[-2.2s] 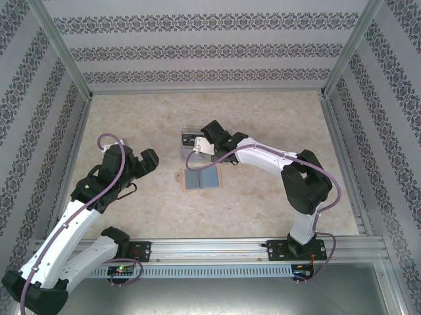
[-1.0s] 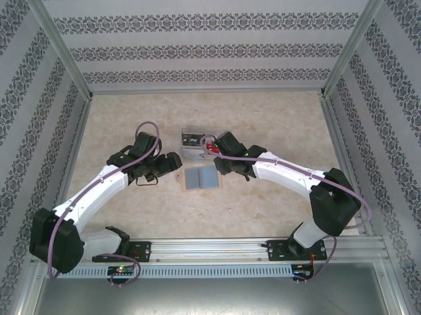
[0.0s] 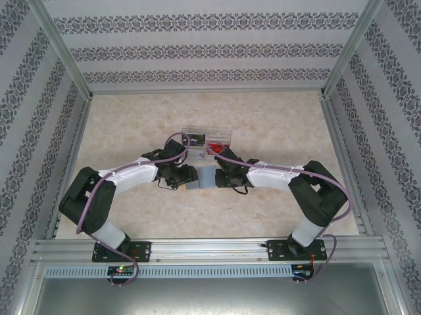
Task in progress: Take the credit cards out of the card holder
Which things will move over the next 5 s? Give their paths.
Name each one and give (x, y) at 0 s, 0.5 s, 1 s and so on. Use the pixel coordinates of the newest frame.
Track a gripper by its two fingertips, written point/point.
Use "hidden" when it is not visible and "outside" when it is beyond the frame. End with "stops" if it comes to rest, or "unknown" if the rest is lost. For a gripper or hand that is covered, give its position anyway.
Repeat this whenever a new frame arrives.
robot's left gripper: (185, 183)/(195, 180) (187, 185)/(197, 181) (193, 184)/(203, 181) (196, 182)/(208, 178) (185, 182)/(199, 179) (188, 182)/(201, 179) (187, 182)/(200, 180) (186, 180)/(199, 178) (186, 182)/(199, 179) (189, 182)/(202, 180) (190, 182)/(209, 178)

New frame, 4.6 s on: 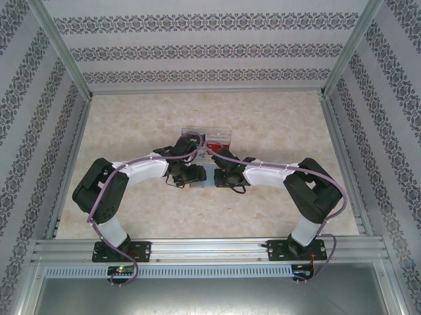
robot's left gripper: (190, 182)/(203, 180) (190, 182)/(210, 178) (190, 182)/(210, 178) (192, 179)/(212, 176) (189, 174)/(197, 172) (188, 179)/(191, 178) stops
robot's right gripper: (218, 181)/(223, 181) (218, 181)/(223, 181) (223, 177)/(229, 178) (224, 174)/(231, 175) (214, 169)/(217, 170) (204, 173)/(205, 173) (203, 175)/(205, 176) (201, 176)/(203, 177) (206, 176)/(207, 176) (215, 175)/(216, 175) (205, 171)/(208, 171)

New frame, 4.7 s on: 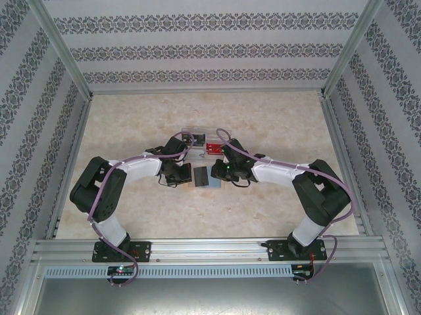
black credit card: (201, 177) (200, 177) (199, 177) (202, 177) (209, 172) (213, 160) (207, 149) (197, 147) (195, 146) hidden hidden
robot's left gripper: (189, 181)/(189, 181) (189, 181)/(189, 181) (189, 181)/(189, 181) (189, 181)/(189, 181) (189, 181)/(189, 181) (177, 169)/(193, 165) (142, 160)/(163, 149) (127, 167)/(149, 155) (121, 172)/(143, 160) stops
robot's right gripper: (213, 174)/(215, 174) (205, 173)/(209, 174) (204, 175)/(207, 176) (206, 175)/(207, 175) (216, 172)/(216, 172) (214, 155)/(214, 154) (200, 143)/(201, 143) (193, 138)/(193, 138) stops

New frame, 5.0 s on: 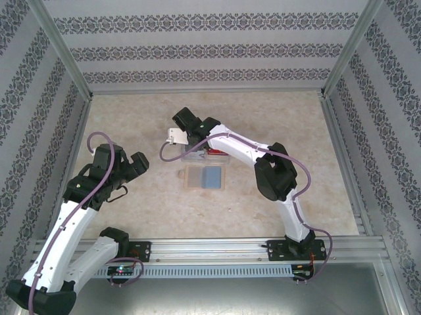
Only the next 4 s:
robot's left gripper: (120, 174)/(142, 161) (120, 174)/(142, 161) (120, 175)/(143, 162) (121, 175)/(143, 163) (121, 175)/(143, 163) (124, 177)/(146, 165) (130, 170)/(152, 159) (117, 156)/(140, 150) (113, 154)/(135, 150)
robot's right gripper: (193, 140)/(193, 137) (194, 134)/(194, 127) (191, 138)/(193, 128) (194, 141)/(197, 130) (196, 133)/(199, 122) (197, 134)/(203, 121) (228, 131)/(244, 121) (272, 147)/(297, 147) (279, 149)/(302, 151)

